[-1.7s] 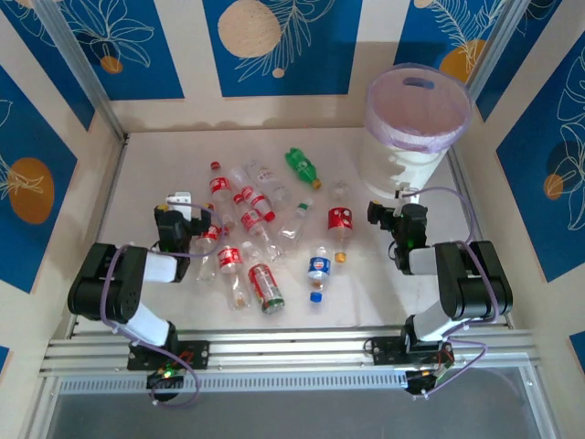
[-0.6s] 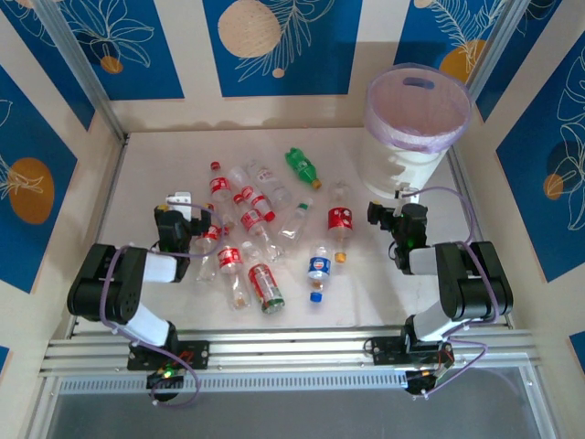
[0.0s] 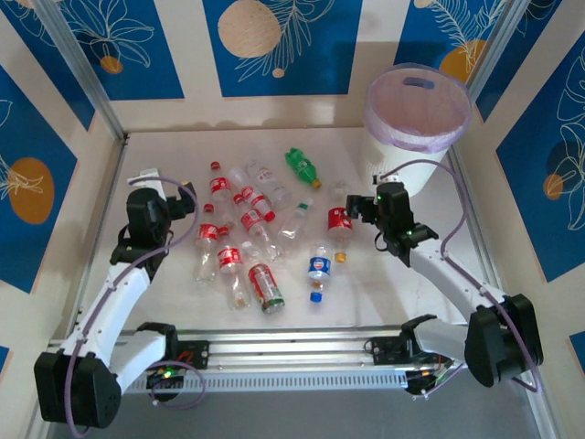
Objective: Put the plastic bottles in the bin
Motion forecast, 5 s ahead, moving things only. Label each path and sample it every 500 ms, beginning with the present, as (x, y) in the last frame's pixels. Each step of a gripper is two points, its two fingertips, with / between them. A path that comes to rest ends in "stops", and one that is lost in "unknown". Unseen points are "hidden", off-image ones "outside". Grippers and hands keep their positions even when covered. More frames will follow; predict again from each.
clear bottle with yellow cap and red label: (340, 219) (340, 219) (340, 219) (341, 219) (341, 212) (356, 135) (421, 66) (432, 56) (425, 82) (413, 100) (411, 102)
robot's left gripper: (148, 194)/(183, 186) (183, 224)/(213, 214) (184, 226)/(214, 216) (185, 226)/(215, 215) (186, 225)/(216, 215) (190, 220)/(219, 209) (193, 218)/(220, 207) (191, 219)/(219, 207) (192, 222)/(219, 210) stops
robot's right gripper: (357, 199)/(390, 199) (340, 223)/(370, 226) (331, 222)/(357, 223) (333, 223)/(353, 224) (331, 216)/(350, 215) (346, 147)/(367, 143) (415, 78)/(435, 82) (423, 72)/(440, 77) (414, 97)/(430, 102) (405, 115)/(422, 120) (402, 114)/(424, 120)

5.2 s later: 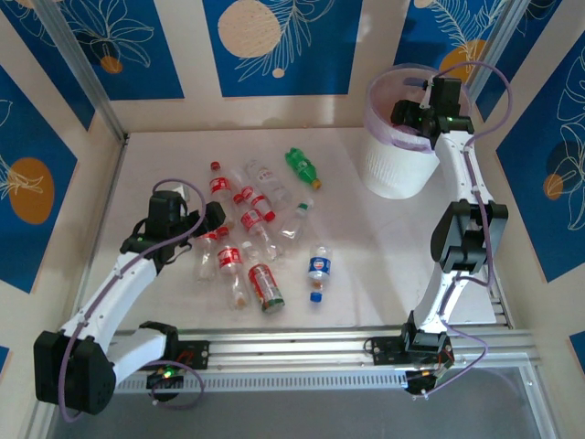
clear cola bottle with red cap: (207, 243) (207, 243) (207, 243) (207, 243) (206, 243) (206, 240) (201, 215) (224, 207) (254, 205) (284, 202) (294, 184)
robot's left gripper: (191, 224)/(219, 212) (189, 226)/(218, 215) (181, 241)/(211, 234) (185, 266)/(211, 259) (192, 272)/(214, 266) (197, 266)/(213, 261) (191, 247)/(207, 244) (243, 229)/(257, 228) (269, 231)/(281, 232) (268, 227)/(288, 229) (256, 224)/(281, 228)
robot's right gripper: (401, 114)/(426, 121) (400, 111)/(428, 117) (404, 88)/(441, 94) (357, 146)/(390, 149) (342, 191)/(369, 194) (342, 194)/(370, 197) (342, 194)/(369, 197) (290, 199)/(314, 202) (274, 184)/(295, 190) (276, 186)/(291, 190) (289, 168)/(302, 170)

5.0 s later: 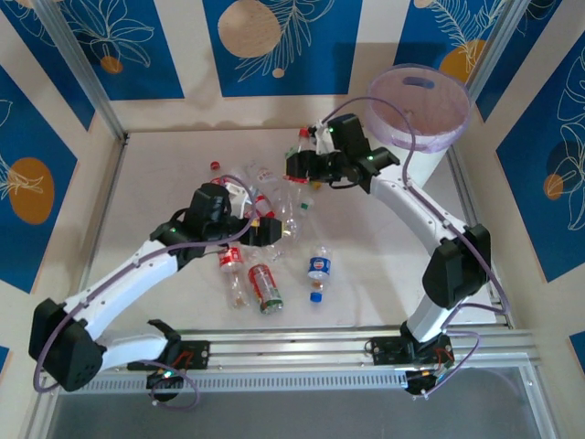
clear cola bottle with red cap: (294, 184) (342, 119) (436, 71) (437, 82) (430, 99) (423, 112) hidden hidden (420, 134) stops
robot's left gripper: (257, 224)/(282, 228) (220, 234)/(248, 230) (209, 246)/(239, 240) (208, 249)/(238, 243) (208, 251)/(238, 244) (208, 254)/(238, 247) (208, 256)/(238, 250) (207, 257)/(238, 251) (207, 259)/(238, 252) (210, 273)/(240, 264) (216, 293)/(243, 282)
robot's right gripper: (288, 169)/(302, 171) (333, 112)/(351, 108) (430, 59)/(451, 61) (435, 72)/(455, 73) (422, 93)/(439, 95) (411, 111)/(426, 113) (404, 122)/(426, 126) (403, 119)/(431, 125) (408, 100)/(441, 105) (392, 92)/(431, 93) (356, 147)/(391, 145)

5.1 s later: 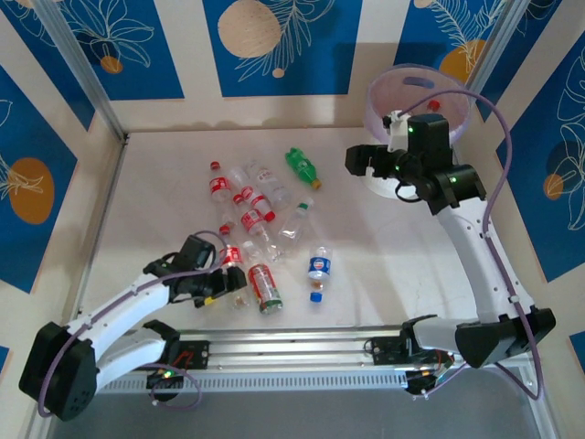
clear cola bottle with red cap: (233, 269) (228, 269) (229, 267) (254, 238) (279, 209) (287, 212) (291, 210) (302, 193) (335, 143) (410, 82) (427, 82)
robot's left gripper: (217, 297)/(243, 285) (218, 301)/(239, 291) (221, 298)/(238, 290) (232, 260)/(248, 256) (274, 238)/(287, 237) (281, 242)/(294, 241) (275, 242)/(298, 242) (272, 240)/(295, 241) (260, 242)/(285, 242) (258, 246)/(284, 244) (249, 246)/(275, 244)
robot's right gripper: (352, 155)/(387, 154) (351, 179)/(384, 180) (351, 198)/(382, 202) (313, 203)/(337, 204) (276, 205)/(298, 208) (280, 199)/(298, 202) (284, 197)/(298, 199) (293, 184)/(308, 184) (324, 139)/(343, 134) (403, 73)/(426, 71) (416, 74)/(436, 74)

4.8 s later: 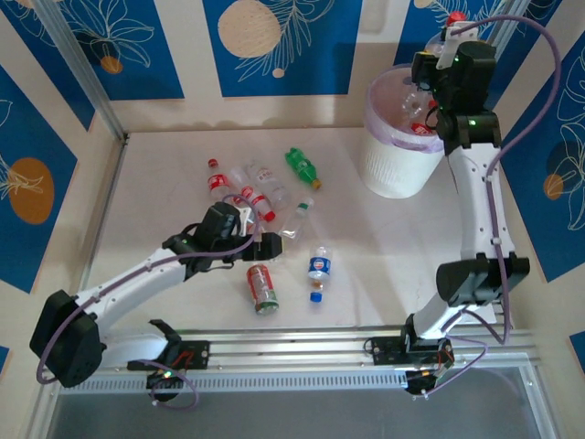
clear cola bottle with red cap: (430, 71) (422, 97) hidden (412, 130) stops
white-capped bottle with red and green label: (261, 281) (261, 281) (261, 281) (261, 281) (261, 281) (261, 281) (261, 281) (260, 281) (256, 281) (257, 263) (278, 231)
robot's left gripper: (253, 247)/(279, 245) (247, 247)/(274, 245) (247, 247)/(274, 244) (246, 248)/(273, 246) (244, 252)/(272, 249) (238, 257)/(266, 252) (240, 289)/(270, 280) (245, 303)/(274, 291) (249, 303)/(268, 294) (252, 290)/(268, 285) (266, 249)/(280, 250)
robot's right gripper: (425, 57)/(447, 57) (412, 96)/(430, 96) (400, 116)/(421, 117) (398, 115)/(428, 119) (403, 100)/(437, 104) (400, 81)/(439, 83) (357, 132)/(395, 130) (352, 164)/(387, 164) (356, 166)/(388, 169) (349, 179)/(379, 182) (313, 209)/(335, 211)

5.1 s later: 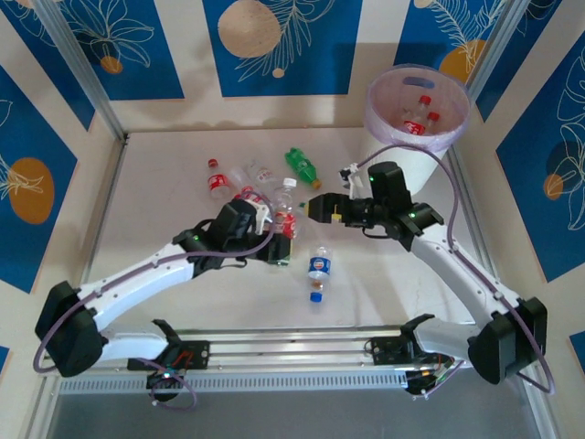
white-capped bottle with red and green label: (283, 224) (300, 224) (302, 223) (311, 207) (351, 157) (402, 107) (421, 98) (405, 112) hidden hidden (399, 130)
robot's left gripper: (276, 244)/(289, 246) (295, 244)/(305, 246) (296, 243)/(308, 246) (288, 243)/(310, 248) (282, 243)/(304, 250) (282, 246)/(305, 252) (280, 245)/(303, 249) (278, 246)/(302, 250) stops
robot's right gripper: (306, 210)/(328, 213) (295, 204)/(312, 207) (297, 201)/(306, 203) (306, 195)/(315, 198) (338, 135)/(354, 133) (414, 78)/(435, 80) (420, 73)/(439, 75) (400, 101)/(417, 103) (390, 115)/(406, 116) (384, 113)/(410, 117) (386, 109)/(418, 113)

